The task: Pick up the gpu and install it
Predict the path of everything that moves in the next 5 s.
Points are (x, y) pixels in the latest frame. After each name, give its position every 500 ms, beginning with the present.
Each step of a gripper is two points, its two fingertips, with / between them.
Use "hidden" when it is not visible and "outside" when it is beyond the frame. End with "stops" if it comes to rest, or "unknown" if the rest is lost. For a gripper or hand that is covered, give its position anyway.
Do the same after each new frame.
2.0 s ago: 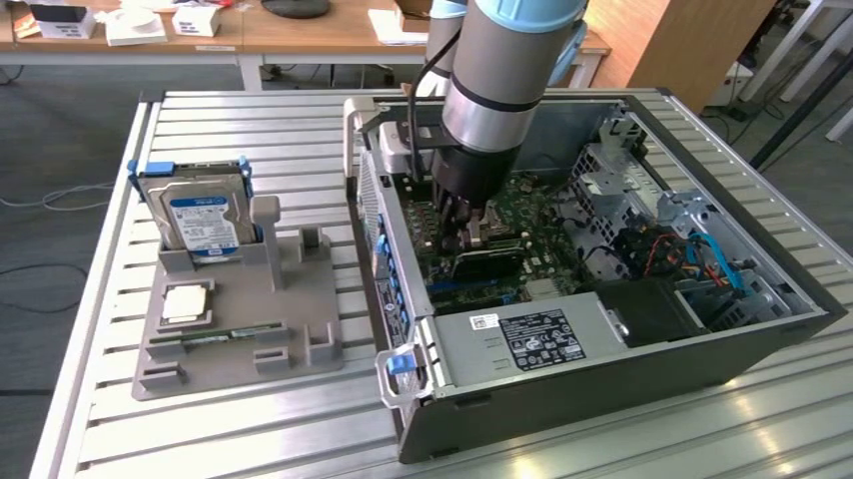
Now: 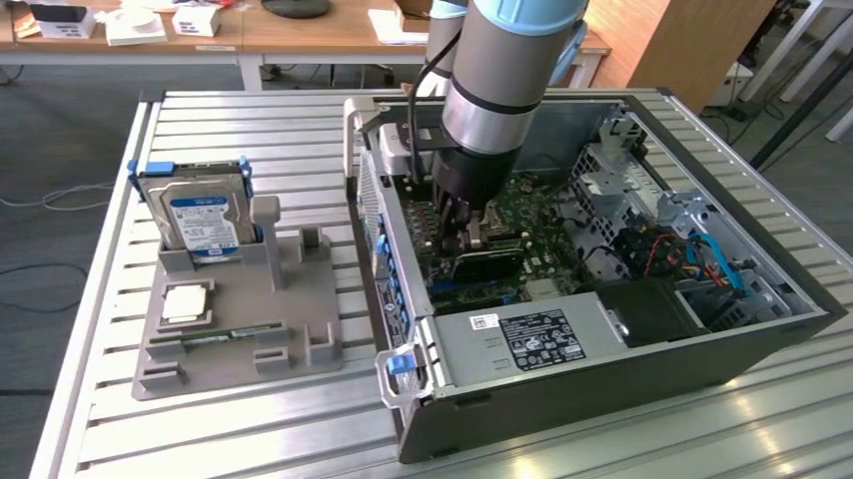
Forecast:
gripper: (442, 252)/(442, 253) (443, 251)/(443, 251) (444, 247)/(444, 247) (444, 244)/(444, 244) (445, 241)/(445, 242) (445, 239)/(445, 240) (445, 239)/(445, 239) (448, 239)/(448, 239) (455, 238)/(455, 238) (462, 237)/(462, 238) (470, 236)/(470, 237)

